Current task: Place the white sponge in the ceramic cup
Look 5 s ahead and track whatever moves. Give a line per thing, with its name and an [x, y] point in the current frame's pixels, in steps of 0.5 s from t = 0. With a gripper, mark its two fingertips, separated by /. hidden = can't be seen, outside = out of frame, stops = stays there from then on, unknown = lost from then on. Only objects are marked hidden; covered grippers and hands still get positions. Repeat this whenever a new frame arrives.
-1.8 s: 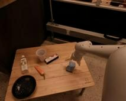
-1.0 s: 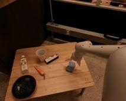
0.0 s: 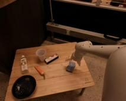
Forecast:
blue-gray sponge: [71, 67] [71, 67] [71, 67] [71, 67] [71, 67] [71, 67] [71, 67] [72, 67] [71, 64] [69, 59] [63, 50]
robot's right gripper: [66, 60]/[78, 64] [66, 60]/[78, 64] [66, 57]/[77, 60] [68, 57]/[79, 61] [67, 59]/[78, 62] [66, 62]/[77, 65] [67, 64]/[75, 66] [71, 64]/[72, 65] [71, 63]/[72, 63] [71, 54]/[72, 54] [64, 45]/[65, 45]

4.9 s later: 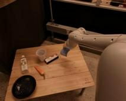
blue-gray sponge: [65, 51] [55, 45] [48, 43] [46, 43] [46, 43] [46, 43] [46, 43] [46, 43] [44, 40] [42, 39] [40, 39]
robot's right gripper: [66, 47]/[67, 47] [55, 40]/[55, 40] [48, 39]/[49, 39] [47, 40]/[48, 39] [47, 40]/[48, 39] [47, 40]/[48, 39] [48, 40]/[48, 39] [47, 40]/[48, 39] [46, 37]/[47, 36] [42, 34]/[42, 33] [41, 35]/[41, 35]

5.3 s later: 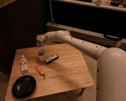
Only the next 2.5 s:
blue-gray sponge: [40, 41] [39, 43] [39, 44] [39, 45] [40, 49] [41, 53]
robot's right gripper: [41, 37]/[41, 37] [40, 39]/[41, 39] [38, 40]/[39, 40] [36, 42]/[41, 38] [35, 44]/[44, 37] [35, 43]/[44, 37]

